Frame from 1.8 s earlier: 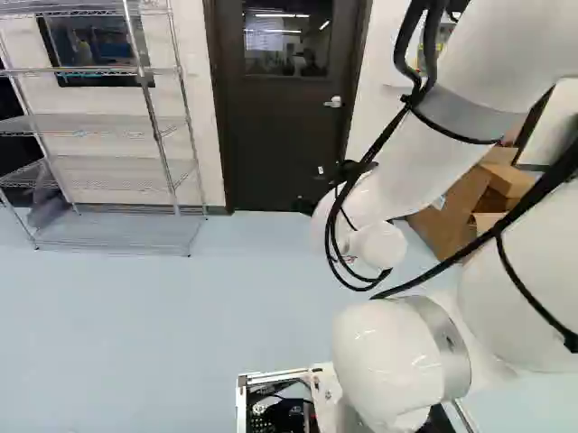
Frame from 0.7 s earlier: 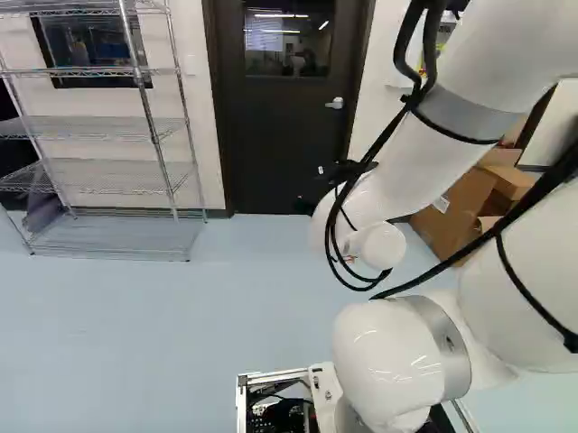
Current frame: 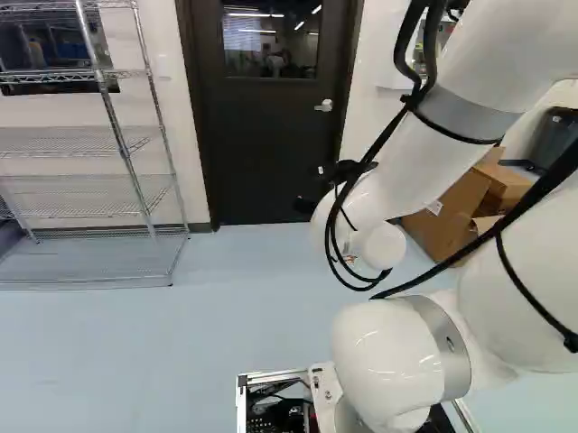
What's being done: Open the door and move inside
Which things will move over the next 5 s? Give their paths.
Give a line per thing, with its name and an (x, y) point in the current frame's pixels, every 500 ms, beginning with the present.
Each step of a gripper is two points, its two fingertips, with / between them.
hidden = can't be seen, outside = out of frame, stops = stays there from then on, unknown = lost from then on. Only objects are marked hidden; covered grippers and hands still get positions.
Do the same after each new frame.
dark door with window: (269, 105) (248, 108) (251, 112) (231, 117) (206, 123) (191, 131) (189, 136) stops
robot's right gripper: (299, 196)/(338, 194) (299, 196)/(338, 194) (299, 196)/(338, 194) (299, 196)/(338, 194) (299, 196)/(338, 194) (299, 196)/(338, 194) (299, 196)/(338, 194) (299, 196)/(338, 194) (298, 190)/(336, 189) (300, 175)/(337, 174) (300, 163)/(336, 158)

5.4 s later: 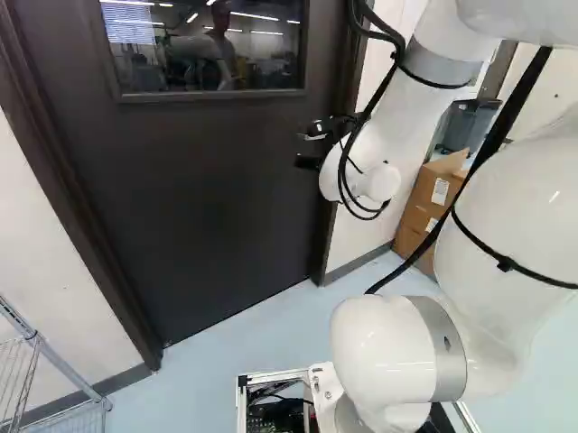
robot's right gripper: (298, 154)/(332, 145) (295, 144)/(326, 130) (293, 139)/(321, 119) (290, 126)/(317, 106) (287, 125)/(314, 105) (285, 133)/(311, 114) (284, 142)/(309, 125) (283, 148)/(309, 137) (282, 157)/(308, 146) stops

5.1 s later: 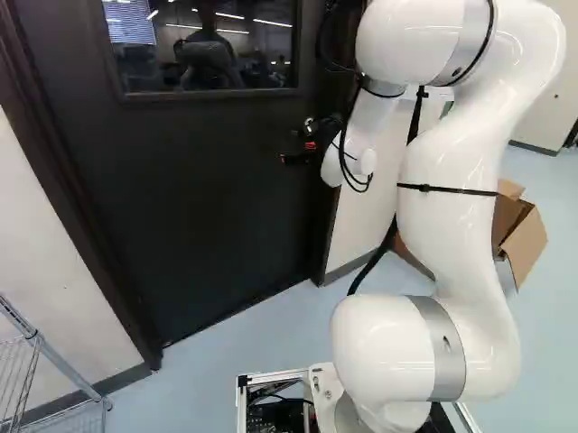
dark door with window: (189, 136) (187, 135) (184, 133) (181, 132) (179, 131) (177, 130) (177, 130) (176, 130) (172, 129) (169, 128) (166, 127)
robot's right gripper: (281, 154)/(305, 143) (274, 151)/(298, 140) (268, 147)/(290, 136) (262, 144)/(283, 133) (259, 143)/(279, 130) (255, 145)/(276, 133) (249, 149)/(271, 136) (239, 149)/(261, 137) (231, 147)/(253, 135) stops

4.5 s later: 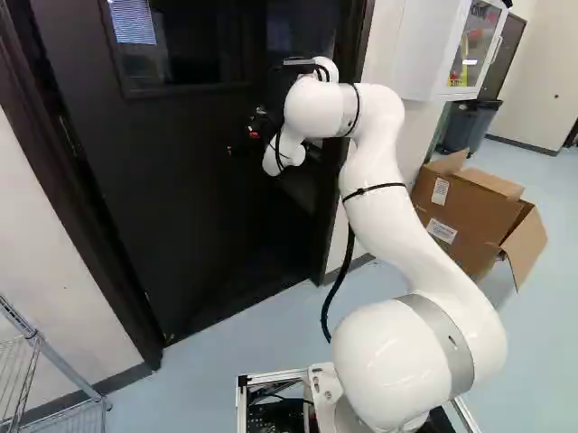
robot's right gripper: (228, 146)/(250, 134) (227, 149)/(250, 137) (230, 152)/(254, 140) (239, 152)/(265, 142) (249, 154)/(278, 147) (258, 159)/(287, 153) (263, 158)/(295, 154) (269, 164)/(302, 157) (276, 170)/(311, 161) (281, 170)/(316, 161) (281, 170)/(316, 161)

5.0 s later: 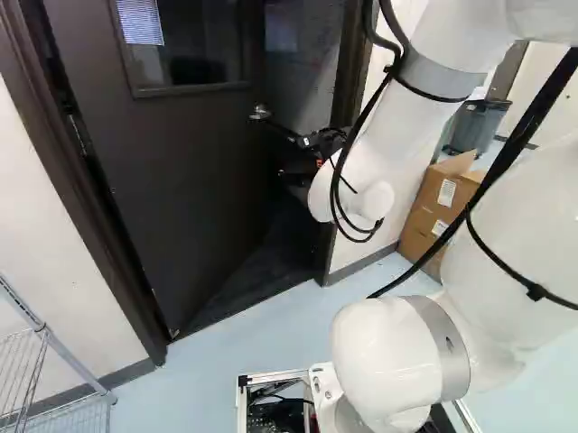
dark door with window: (172, 127) (173, 133) (177, 139) (173, 148) (152, 163) (155, 168) stops
robot's right gripper: (281, 170)/(316, 161) (281, 170)/(316, 161) (281, 170)/(316, 161) (281, 170)/(316, 161) (281, 170)/(316, 161) (281, 170)/(316, 161) (281, 170)/(316, 161) (280, 168)/(316, 161) (276, 164)/(311, 158) (270, 159)/(305, 157) (261, 158)/(296, 156)

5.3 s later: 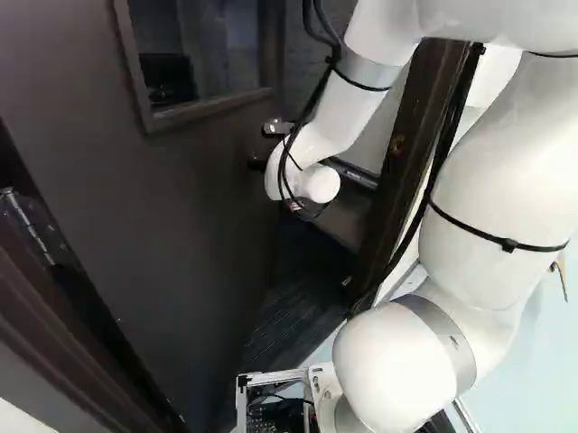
dark door with window: (155, 170) (147, 167) (140, 166) (127, 166) (115, 169) (105, 172) (95, 176) (86, 181) (73, 186) (63, 190) (61, 192)
robot's right gripper: (253, 158)/(288, 156) (238, 159)/(274, 156) (222, 161)/(258, 156) (201, 166)/(238, 157) (181, 172)/(217, 158) (158, 180)/(195, 161) (138, 183)/(176, 165) (119, 182)/(161, 167) (100, 184)/(143, 168) (99, 184)/(142, 168) (120, 181)/(161, 166)

